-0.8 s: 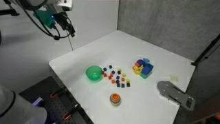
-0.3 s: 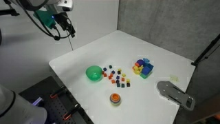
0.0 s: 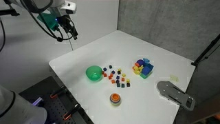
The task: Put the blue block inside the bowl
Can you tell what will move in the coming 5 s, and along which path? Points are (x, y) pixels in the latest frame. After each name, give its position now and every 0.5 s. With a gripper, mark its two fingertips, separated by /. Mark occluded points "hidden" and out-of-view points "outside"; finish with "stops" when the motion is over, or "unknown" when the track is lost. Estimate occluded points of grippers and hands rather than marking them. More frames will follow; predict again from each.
gripper: (75, 39)/(68, 33) (85, 45)/(79, 40) (96, 54)/(90, 48) (101, 57)/(97, 51) (103, 59)/(99, 54) (107, 62)/(103, 58) (108, 63)/(103, 58) (108, 66)/(104, 61) (110, 66)/(106, 61) (111, 68)/(108, 63) (111, 68)/(109, 65)

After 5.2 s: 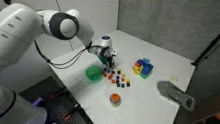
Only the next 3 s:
small dark blue block: (110, 67) (111, 63) (105, 64) (96, 70) (94, 76) stops
gripper: (111, 67)/(110, 65) (112, 64)/(111, 62) (107, 65)/(105, 63) (96, 70)/(95, 68) (95, 72)/(92, 69) (97, 67)/(91, 62) (98, 57)/(92, 53)

